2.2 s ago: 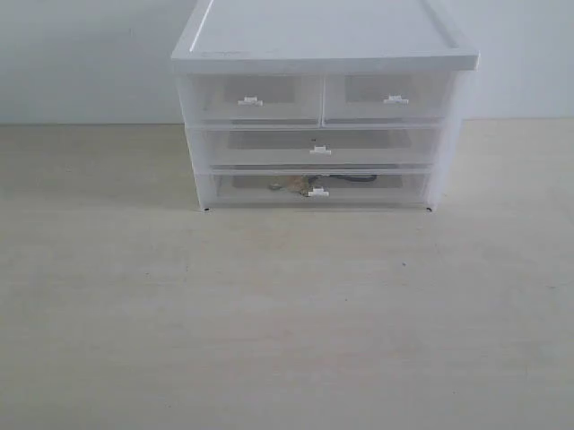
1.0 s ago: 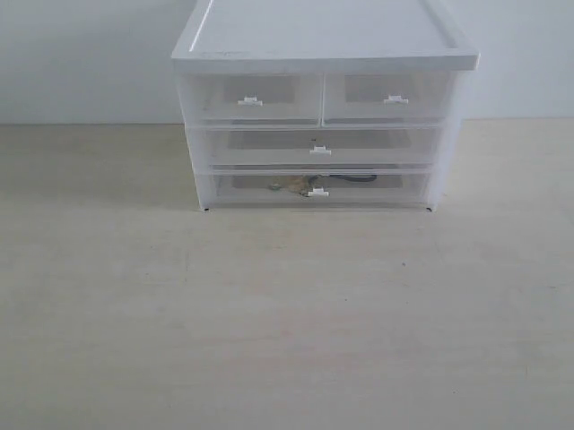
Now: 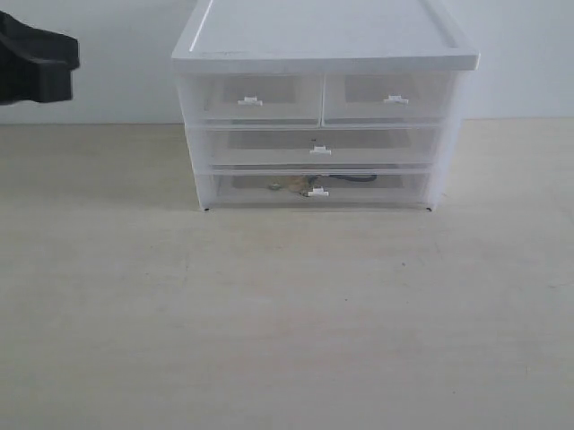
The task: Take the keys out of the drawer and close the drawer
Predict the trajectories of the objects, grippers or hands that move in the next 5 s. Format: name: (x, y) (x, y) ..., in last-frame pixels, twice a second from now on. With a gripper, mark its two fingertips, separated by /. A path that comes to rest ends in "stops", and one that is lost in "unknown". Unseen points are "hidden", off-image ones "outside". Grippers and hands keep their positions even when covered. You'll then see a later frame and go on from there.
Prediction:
robot's left gripper: (73, 54)/(77, 55) (141, 87)/(144, 89) (206, 92)/(208, 94) (219, 78)/(222, 80) (222, 65)/(224, 68) (222, 64)/(224, 66) (222, 64)/(224, 66) (223, 61)/(225, 63) (223, 61)/(225, 63) (221, 75)/(223, 77) (220, 97)/(223, 99)
robot's right gripper: outside (559, 149)/(560, 149) (448, 139)/(448, 139) (384, 159)/(385, 159) (329, 184)/(341, 183) (309, 191)/(338, 187) (302, 200)/(354, 196) (307, 202)/(352, 197) (318, 197)/(342, 195) stops

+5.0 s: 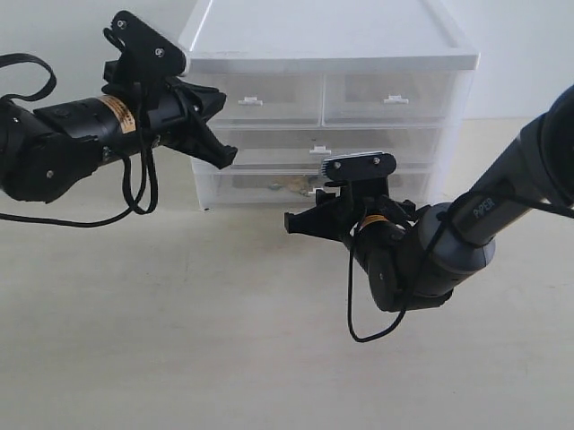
robot's left gripper: (220, 97)/(223, 99) (221, 81)/(224, 83) stops
robot's right gripper: (318, 196)/(341, 194) (326, 199)/(326, 199) (323, 221)/(324, 221) (341, 217)/(355, 196) (314, 208)/(338, 204) (325, 175)/(338, 190) (315, 192)/(329, 206) (316, 183)/(331, 197) (309, 189)/(324, 203) (305, 184)/(319, 197) (314, 190)/(317, 193)

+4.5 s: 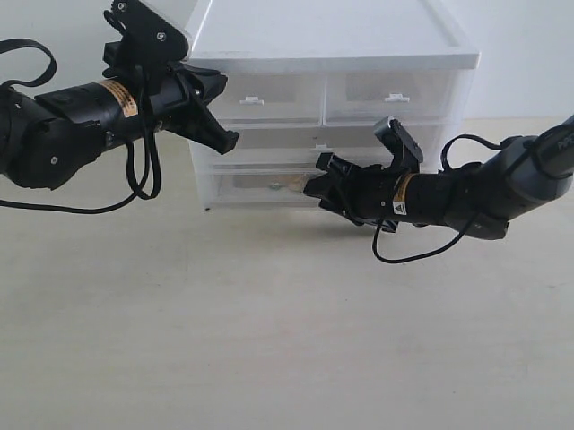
robot's right gripper: (305, 183)/(319, 197) (314, 190)/(317, 193) (314, 193)/(318, 196) (312, 199)/(314, 201) (317, 210)/(318, 211) (314, 207)/(314, 208) (327, 201)/(337, 193) (363, 216)/(375, 178) (356, 207)/(369, 171) (333, 180)/(357, 155) (343, 191)/(363, 160)

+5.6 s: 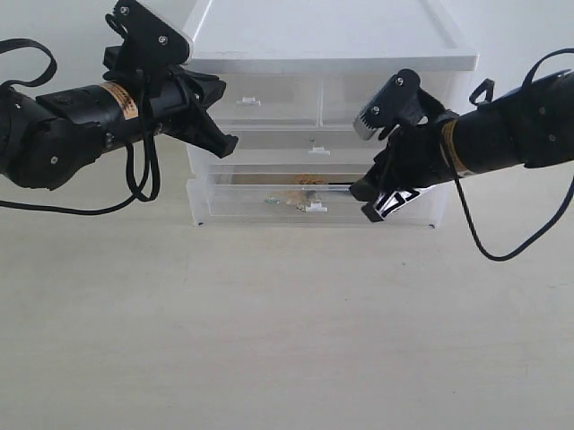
clear plastic wide drawer: (317, 197) (317, 197) (317, 197) (317, 197) (317, 197) (317, 197) (317, 197) (317, 198) (317, 199) (320, 205) (321, 212)
keys with black cord loop: (315, 194) (315, 194) (315, 194) (315, 194) (315, 194) (315, 194) (315, 194) (315, 195) (315, 197) (318, 205) (319, 215)
robot's right gripper: (349, 191)/(372, 165) (323, 180)/(348, 159) (319, 180)/(345, 162) (329, 160)/(360, 141) (367, 206)/(384, 172) (360, 202)/(364, 164) (353, 210)/(354, 173) (349, 221)/(350, 186) (351, 204)/(351, 202) (357, 210)/(357, 208) (358, 227)/(358, 225)

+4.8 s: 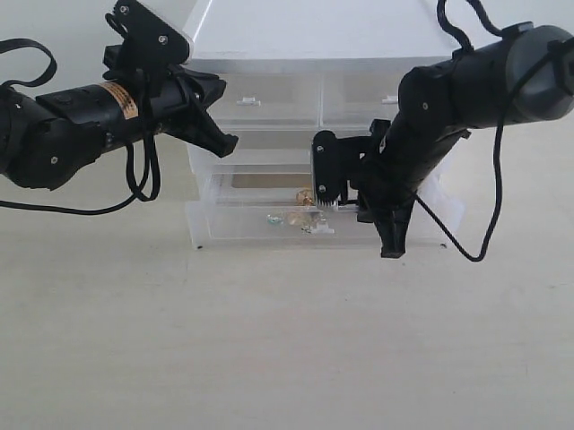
clear plastic wide drawer: (322, 211) (322, 216) (326, 227) (326, 229) stops
keys with black cord loop: (319, 212) (319, 221) (322, 237) (322, 240) stops
robot's right gripper: (362, 221)/(362, 219) (362, 233)/(362, 231) (371, 247)/(370, 245) (365, 271)/(365, 240) (337, 222)/(349, 185) (304, 201)/(331, 181) (298, 226)/(326, 209) (296, 238)/(331, 216) (289, 235)/(326, 216) (287, 239)/(326, 223) (294, 241)/(322, 229)

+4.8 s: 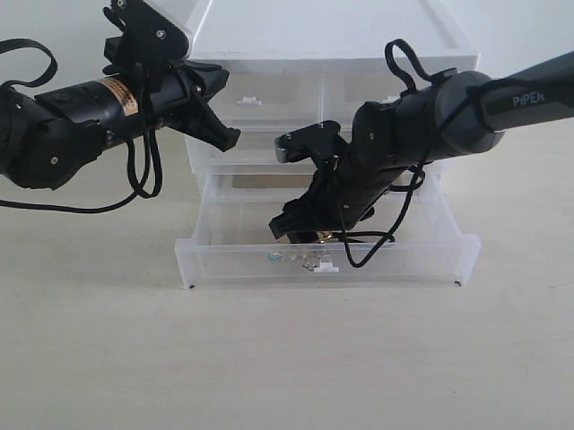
robot's right gripper: (287, 241)/(326, 225) (300, 241)/(318, 232) (308, 225)/(309, 225) (305, 193)/(306, 193) (292, 229)/(329, 213) (305, 233)/(317, 227) (311, 224)/(311, 224) (303, 205)/(316, 199) (283, 242)/(327, 221) (300, 241)/(318, 231) (304, 229)/(315, 223)

